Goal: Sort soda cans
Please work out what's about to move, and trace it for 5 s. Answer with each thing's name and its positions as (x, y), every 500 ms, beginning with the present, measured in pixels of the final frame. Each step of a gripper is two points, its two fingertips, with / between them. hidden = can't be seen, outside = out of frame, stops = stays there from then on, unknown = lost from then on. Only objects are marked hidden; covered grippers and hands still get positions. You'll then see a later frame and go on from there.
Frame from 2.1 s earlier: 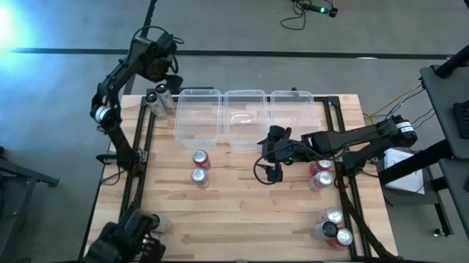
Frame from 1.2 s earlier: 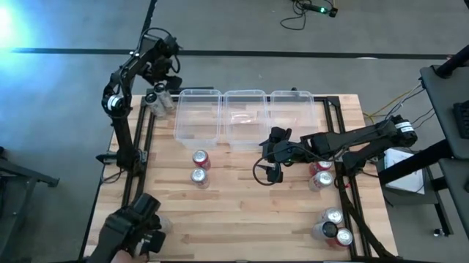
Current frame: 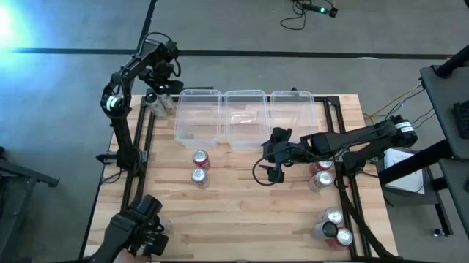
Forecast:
slim silver can with black top: (166, 97) (167, 84) (171, 71) (178, 74) (185, 86) (193, 98) (194, 107) (193, 109) stops
left gripper: (157, 89)/(169, 94) (158, 79)/(171, 84) (161, 68)/(171, 74) (168, 72)/(176, 78) (176, 83)/(186, 89) (185, 94)/(197, 99) (188, 101)/(201, 106) stops

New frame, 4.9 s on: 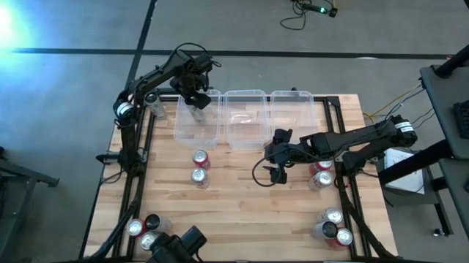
left gripper: (185, 102)/(202, 109) (181, 95)/(203, 107) (178, 78)/(200, 89) (171, 78)/(193, 88) (162, 83)/(184, 92) (154, 87)/(176, 96) (151, 88)/(172, 97) (149, 87)/(169, 98) (146, 93)/(163, 102) stops

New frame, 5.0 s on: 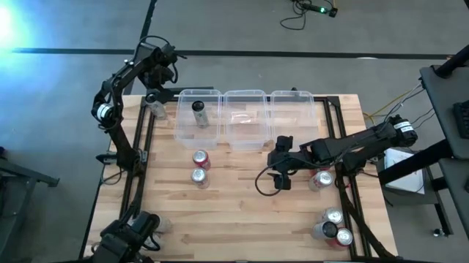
left gripper: (147, 94)/(163, 103) (147, 95)/(163, 105) (147, 96)/(163, 105) (147, 97)/(163, 106) (148, 97)/(164, 105) (148, 92)/(166, 100) (147, 80)/(169, 91) (148, 80)/(172, 88) (144, 91)/(170, 94) (144, 98)/(169, 95) (144, 106)/(168, 97)

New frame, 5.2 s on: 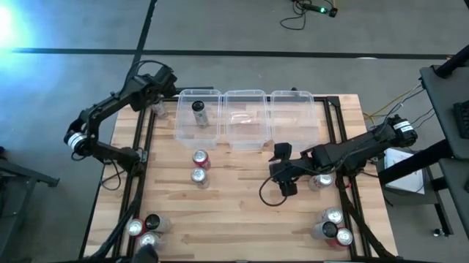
slim silver can with black top: (157, 104) (157, 104) (157, 104) (157, 104) (157, 104) (157, 105) (159, 106) (162, 101) (171, 96) (190, 114) (193, 123)
left gripper: (144, 109)/(168, 97) (145, 110)/(166, 98) (145, 110)/(165, 98) (146, 110)/(163, 98) (148, 109)/(161, 99) (149, 109)/(162, 99) (150, 107)/(163, 97) (152, 103)/(163, 93) (164, 102)/(176, 94) (186, 117)/(200, 114) (188, 126)/(202, 125)

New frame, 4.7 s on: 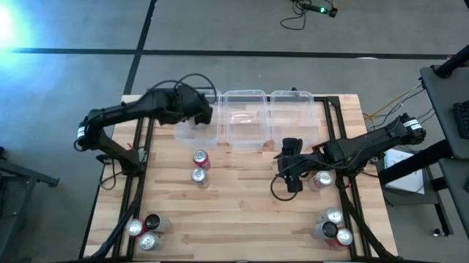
left gripper: (189, 122)/(203, 119) (187, 129)/(201, 129) (186, 131)/(201, 131) (184, 131)/(202, 132) (181, 127)/(204, 129) (163, 172)/(187, 170) (146, 217)/(170, 212) (141, 230)/(164, 221) (141, 234)/(162, 222) (145, 233)/(162, 221) (150, 231)/(161, 218)
right gripper: (273, 158)/(276, 176) (273, 159)/(276, 177) (273, 159)/(276, 177) (273, 161)/(276, 178) (273, 160)/(276, 179) (259, 172)/(265, 193) (246, 184)/(253, 206) (233, 200)/(241, 224) (224, 213)/(231, 238) (224, 215)/(232, 239) (228, 217)/(235, 241)

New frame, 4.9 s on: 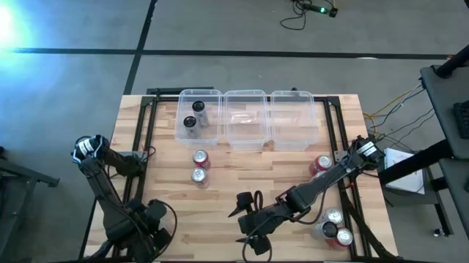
slim silver can with black top: hidden hidden hidden (192, 140) (194, 137) (197, 131) (201, 126) (205, 126) (208, 127) stops
left gripper: (149, 232)/(161, 218) (150, 231)/(161, 218) (165, 196)/(174, 184) (179, 162)/(187, 150) (187, 144)/(196, 133) (191, 137)/(201, 127) (195, 130)/(207, 122) (199, 130)/(211, 122) (201, 131)/(216, 123) stops
right gripper: (228, 217)/(235, 241) (228, 216)/(235, 240) (235, 209)/(240, 233) (242, 202)/(244, 225) (246, 199)/(247, 222) (248, 199)/(249, 221) (250, 199)/(251, 220) (250, 199)/(251, 220) (250, 199)/(251, 220) (251, 197)/(252, 218) (257, 192)/(257, 214)

